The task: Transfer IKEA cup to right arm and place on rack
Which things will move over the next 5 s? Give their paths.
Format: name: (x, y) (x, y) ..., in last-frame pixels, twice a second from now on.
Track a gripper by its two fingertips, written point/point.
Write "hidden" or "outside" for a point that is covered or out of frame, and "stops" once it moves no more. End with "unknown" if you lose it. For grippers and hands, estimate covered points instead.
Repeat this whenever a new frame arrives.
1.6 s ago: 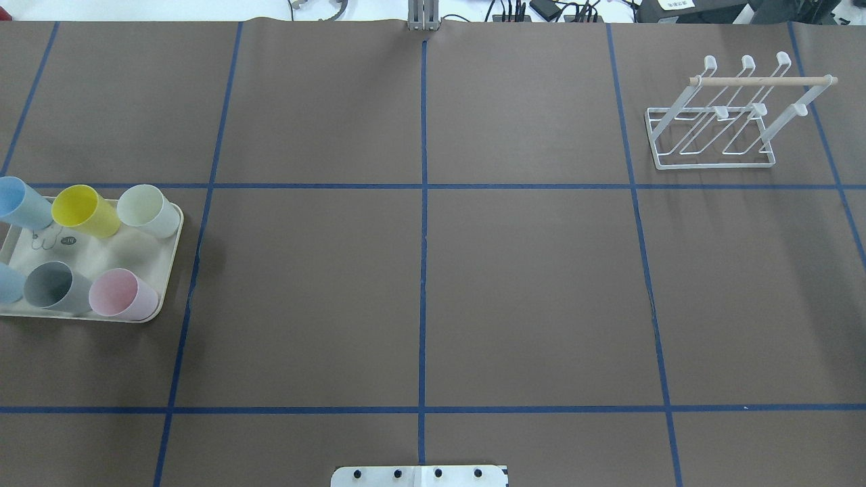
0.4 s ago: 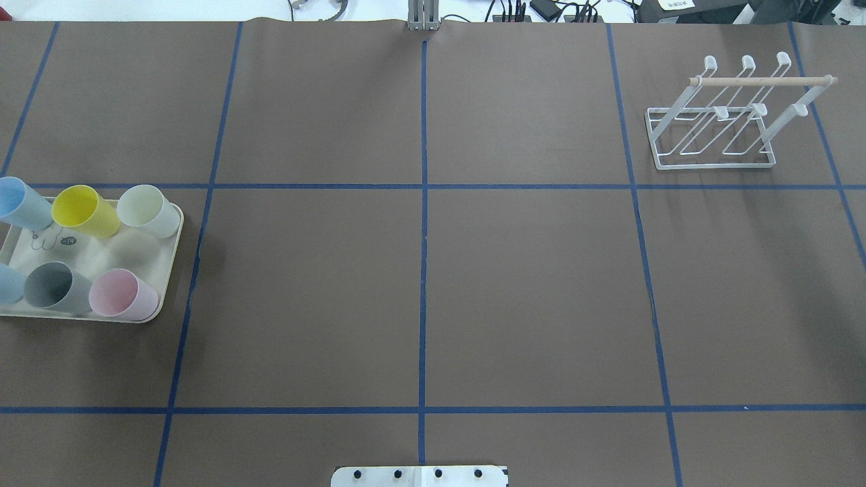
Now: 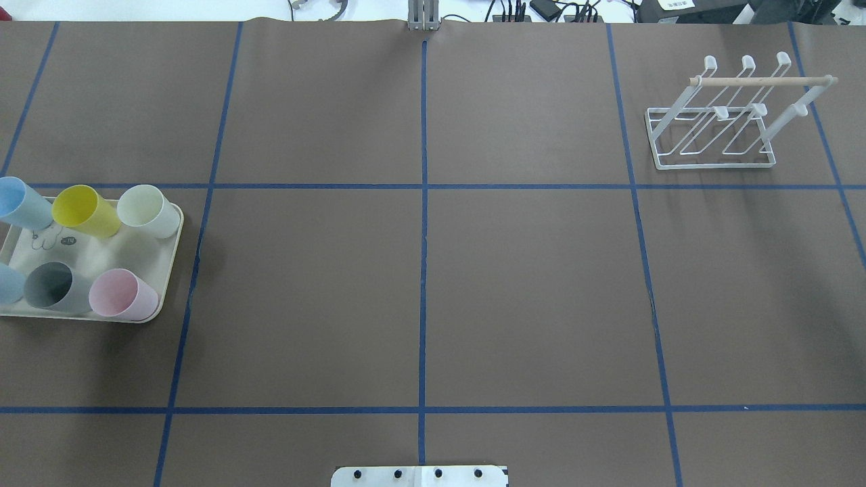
light blue cup: (23, 204) (23, 204) (23, 204) (23, 204) (23, 204) (22, 204) (8, 194) hidden hidden (19, 15) (119, 16)
robot's left gripper: outside outside outside/(1, 199) outside/(5, 201) outside/(1, 199) outside outside outside outside outside (101, 32)/(101, 30)
robot's right gripper: outside outside outside outside outside outside outside (859, 67)/outside (818, 45)/outside (705, 17)/(759, 24) outside/(624, 21)

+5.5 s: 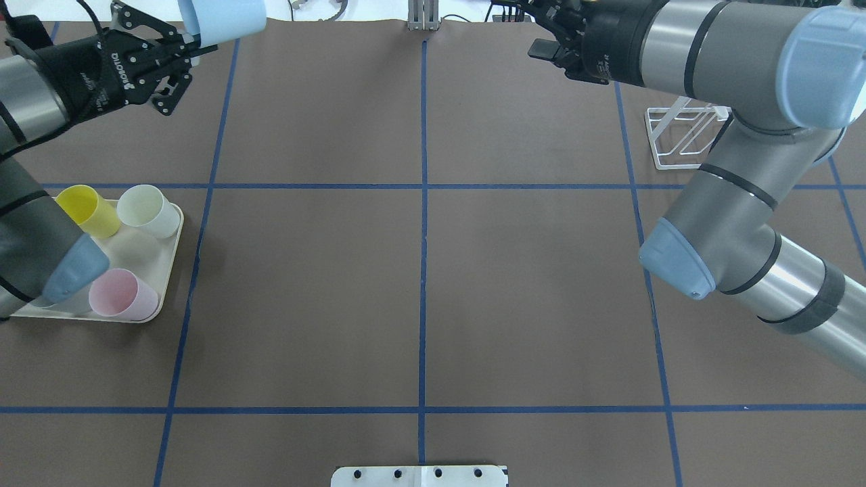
light blue cup: (225, 15) (282, 23) (331, 34) (369, 45) (408, 75) (426, 90) (434, 92) (443, 80) (452, 68) (557, 15) (683, 9)
robot's left gripper: (215, 42)/(214, 40) (279, 57)/(277, 55) (342, 71)/(341, 69) (373, 82)/(372, 79) (414, 112)/(413, 109) (432, 124)/(430, 122) (436, 127)/(435, 125) (442, 136)/(430, 115) (443, 161)/(406, 96) (419, 154)/(387, 92) (353, 159)/(343, 108)
robot's right gripper: outside/(533, 46) outside/(503, 53) (451, 23)/(474, 77) (442, 37)/(465, 90) (439, 47)/(463, 98) (435, 53)/(458, 104) (434, 54)/(456, 104) (434, 58)/(449, 98) (452, 32)/(465, 74) outside/(573, 2) outside/(709, 3)

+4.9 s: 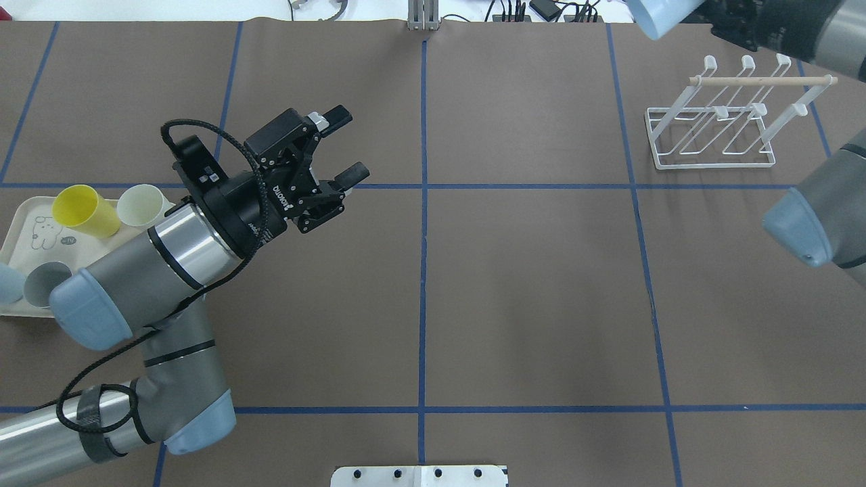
light blue cup: (663, 5) (777, 29) (812, 44) (847, 58) (845, 74) (834, 89) (826, 89) (824, 92) (818, 91) (821, 98) (806, 111)
robot's left gripper: (363, 161)/(348, 110) (276, 123)/(295, 78) (128, 141)/(168, 126) (50, 153)/(98, 154) (42, 154)/(91, 156) stops
robot's right gripper: outside outside/(813, 12) (835, 9)/outside (852, 34)/outside (818, 59)/(862, 52) (816, 80)/(858, 73) (804, 81)/(845, 73) (802, 82)/(844, 74) (797, 82)/(837, 74) (800, 88)/(840, 81) (797, 93)/(853, 83)

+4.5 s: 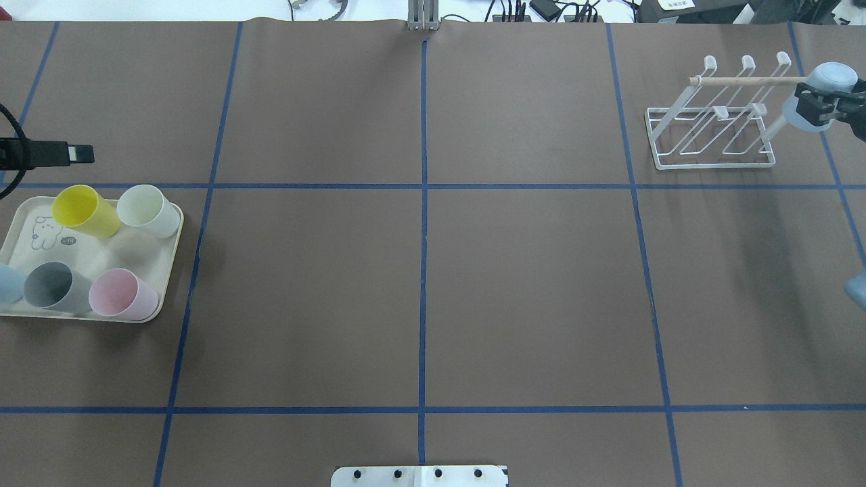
light blue cup: (821, 97) (807, 111) (792, 124) stops
yellow cup: (85, 211) (85, 211) (85, 211) (85, 211) (85, 211) (85, 211) (85, 211) (86, 211) (88, 212) (89, 212) (64, 188)
robot's left gripper: (43, 153)/(91, 154) (42, 153)/(90, 154) (39, 161)/(90, 167) (14, 176)/(67, 196) (15, 171)/(62, 193) (18, 174)/(63, 195) (24, 180)/(64, 198) (32, 188)/(71, 206) (44, 201)/(81, 219) (62, 205)/(77, 213) (45, 183)/(46, 183)
robot's right gripper: (800, 88)/(840, 81) (797, 93)/(853, 83) (789, 85)/(844, 74) (785, 61)/(843, 50) (754, 44)/(809, 37) (734, 46)/(788, 38) (730, 47)/(783, 38) (729, 47)/(783, 39) (729, 47)/(783, 38) (727, 46)/(781, 37) (723, 41)/(777, 32)

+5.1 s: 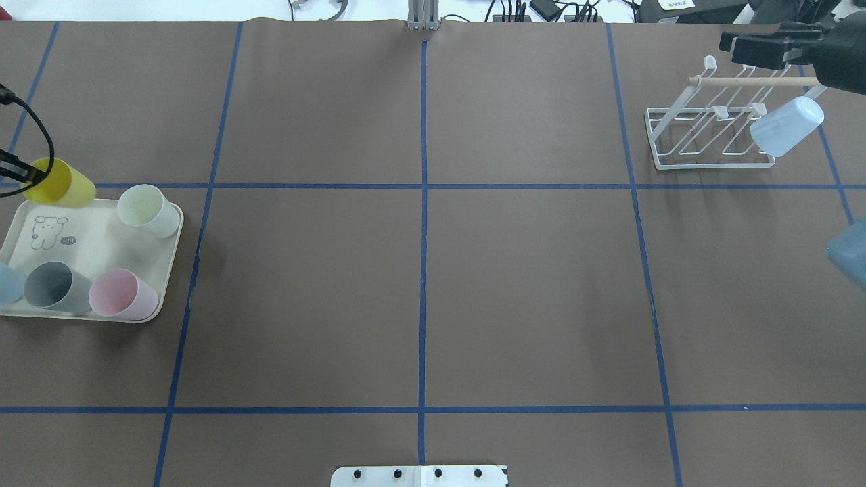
yellow cup: (60, 184) (42, 122) (57, 67) (158, 37) (221, 20) (258, 24) (318, 33) (356, 50) (388, 68) (410, 83) (420, 89)
robot's left gripper: (34, 173)/(35, 174) outside (27, 72)/(28, 72) (145, 54)/(146, 53) (220, 52)/(220, 50) (266, 59)/(265, 57) (329, 74)/(328, 72) (367, 89)/(366, 87) (396, 109)/(395, 107) (417, 122)/(416, 120) (427, 125)/(427, 123)
robot's right gripper: (723, 41)/(777, 32) (710, 44)/(763, 36) (684, 46)/(734, 41) (643, 37)/(689, 43) (547, 26)/(586, 54) (470, 21)/(498, 71) (435, 30)/(454, 87) (428, 24)/(444, 85) (428, 24)/(441, 88) (423, 31)/(437, 94) (420, 36)/(434, 97)

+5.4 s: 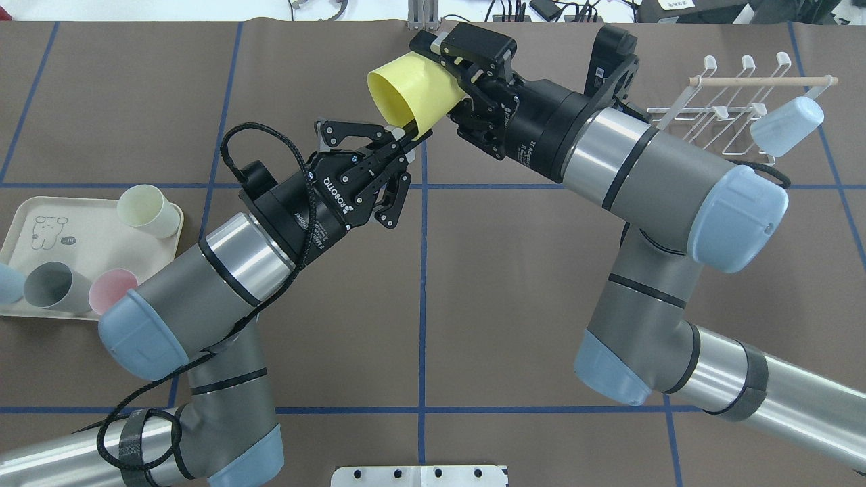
yellow cup: (418, 89) (422, 85) (449, 54) (542, 4) (651, 14) (755, 24) (801, 43) (802, 63) (783, 87) stops
robot's left gripper: (427, 125)/(426, 124) (430, 136)/(419, 112) (427, 161)/(395, 92) (385, 169)/(356, 105) (309, 181)/(288, 127) (210, 178)/(207, 137) (126, 166)/(147, 138) (73, 170)/(104, 152) (70, 172)/(101, 155) stops
robot's right gripper: (419, 40)/(431, 92) (419, 41)/(431, 87) outside/(455, 49) outside outside outside (785, 18)/(830, 23) (786, 42)/(830, 46) (763, 69)/(805, 71) (762, 73)/(805, 75) (771, 72)/(814, 74)

